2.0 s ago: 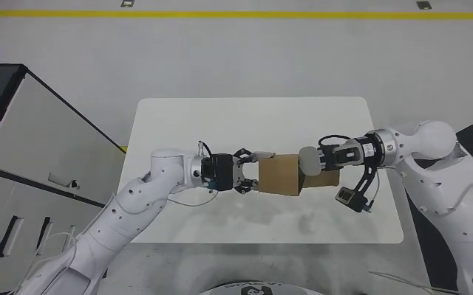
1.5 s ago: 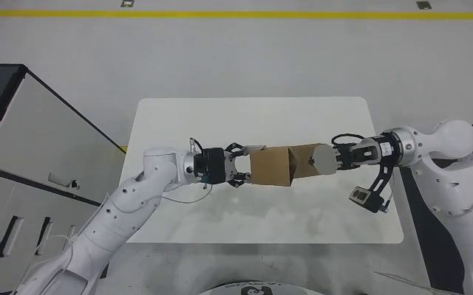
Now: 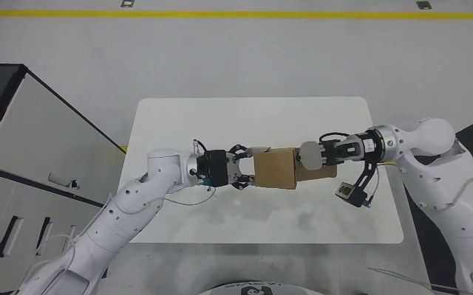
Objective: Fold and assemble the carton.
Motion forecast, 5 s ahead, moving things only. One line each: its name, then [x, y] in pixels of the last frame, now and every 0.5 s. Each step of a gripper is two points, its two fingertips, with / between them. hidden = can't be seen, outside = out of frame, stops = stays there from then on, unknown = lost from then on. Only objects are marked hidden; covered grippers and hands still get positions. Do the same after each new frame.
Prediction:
robot's right gripper: [296, 157]/[296, 157] [305, 152]/[305, 152] [341, 129]/[350, 128] [351, 119]/[414, 72] [353, 126]/[394, 80] [336, 142]/[351, 99] [335, 143]/[347, 101] [343, 132]/[337, 103] [348, 138]/[333, 115] [345, 139]/[330, 116] [352, 131]/[322, 126]

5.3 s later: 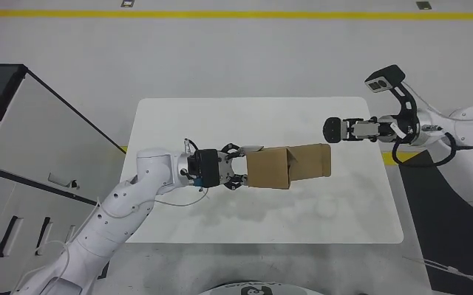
brown cardboard carton: [284, 166] [281, 162] [279, 160] [279, 160] [278, 162] [277, 163] [274, 164] [270, 165] [269, 165] stops
robot's left gripper: [264, 150]/[266, 183] [257, 147]/[260, 183] [256, 144]/[260, 180] [258, 144]/[261, 180] stops
robot's right gripper: [354, 132]/[323, 131] [357, 131]/[329, 136] [331, 145]/[318, 146] [324, 151]/[314, 151] [320, 154]/[312, 154] [313, 159]/[307, 159] [302, 163]/[300, 162] [297, 164]/[297, 164] [296, 163]/[295, 163] [295, 166]/[292, 165] [292, 170]/[289, 169]

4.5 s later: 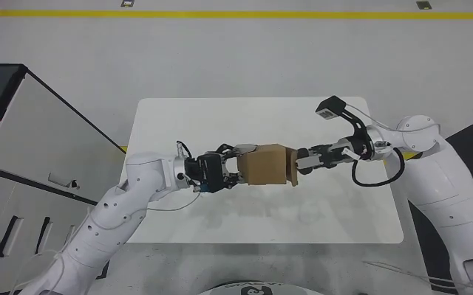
brown cardboard carton: [268, 164] [266, 164] [265, 164] [264, 164] [262, 164] [262, 164] [261, 165] [260, 166] [259, 167] [258, 165] [258, 163]
robot's right gripper: [295, 166]/[292, 165] [292, 170]/[289, 169] [291, 170]/[287, 169] [288, 169]/[286, 168] [285, 166]/[284, 166] [285, 167]/[285, 167] [287, 170]/[283, 168] [288, 169]/[282, 166] [306, 158]/[304, 127] [304, 171]/[299, 125] [301, 185]/[294, 130]

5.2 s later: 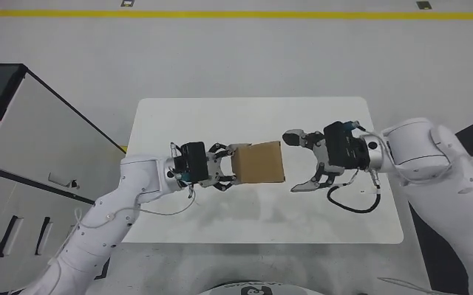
brown cardboard carton: [259, 163] [259, 164] [260, 166] [261, 167] [262, 169] [262, 170] [261, 167] [261, 166] [260, 165] [259, 163] [269, 158]
robot's left gripper: [252, 147]/[257, 182] [254, 150]/[258, 185] [256, 151]/[259, 185] [256, 151]/[259, 185] [257, 153]/[260, 187] [257, 153]/[260, 187] [255, 152]/[258, 186] [253, 151]/[257, 184] [252, 150]/[257, 183] [250, 145]/[256, 191] [237, 134]/[248, 197]
robot's right gripper: [292, 195]/[284, 134] [283, 197]/[276, 134] [279, 193]/[271, 141] [280, 188]/[273, 148] [284, 189]/[276, 149] [283, 195]/[273, 152] [291, 202]/[275, 139] [281, 195]/[271, 138] [274, 186]/[268, 142] [273, 185]/[268, 141] [284, 179]/[279, 135]

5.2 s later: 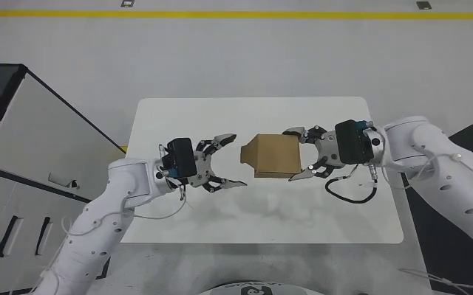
brown cardboard carton: [273, 156] [272, 159] [272, 164] [272, 168] [273, 168] [274, 167] [276, 164] [279, 162] [279, 161] [279, 159] [274, 163]
robot's left gripper: [234, 133]/[246, 191] [239, 158]/[239, 158] [252, 167]/[252, 168] [260, 174]/[260, 174] [258, 172]/[258, 172] [260, 175]/[260, 176] [259, 173]/[259, 174] [247, 164]/[247, 164] [240, 143]/[248, 186] [228, 130]/[239, 190] [233, 135]/[241, 193]
robot's right gripper: [287, 177]/[283, 133] [287, 179]/[282, 135] [285, 186]/[280, 141] [283, 191]/[277, 145] [283, 191]/[277, 146] [282, 195]/[275, 149] [282, 192]/[276, 146] [288, 184]/[284, 139] [289, 183]/[285, 139] [288, 180]/[285, 137] [284, 183]/[280, 139]

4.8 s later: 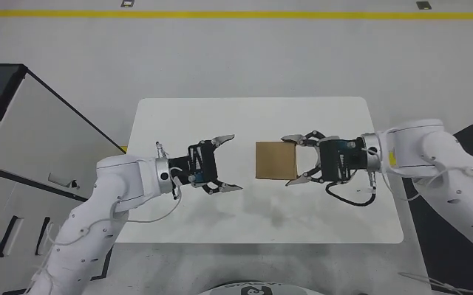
brown cardboard carton: [276, 161] [271, 166] [266, 166] [264, 163] [262, 164] [259, 164] [256, 165] [253, 166] [256, 163] [259, 161] [253, 151]
robot's left gripper: [232, 134]/[241, 193] [241, 138]/[247, 197] [245, 136]/[251, 194] [244, 137]/[249, 195] [243, 137]/[249, 193] [246, 139]/[251, 196] [248, 141]/[253, 192] [250, 147]/[254, 186] [244, 143]/[250, 181] [249, 143]/[254, 183] [242, 135]/[250, 176]
robot's right gripper: [285, 182]/[282, 138] [281, 185]/[276, 142] [277, 185]/[271, 143] [274, 183]/[269, 141] [272, 182]/[267, 141] [267, 182]/[263, 142] [265, 183]/[260, 143] [264, 184]/[260, 143] [279, 182]/[278, 121] [313, 165]/[323, 101] [326, 158]/[332, 96]

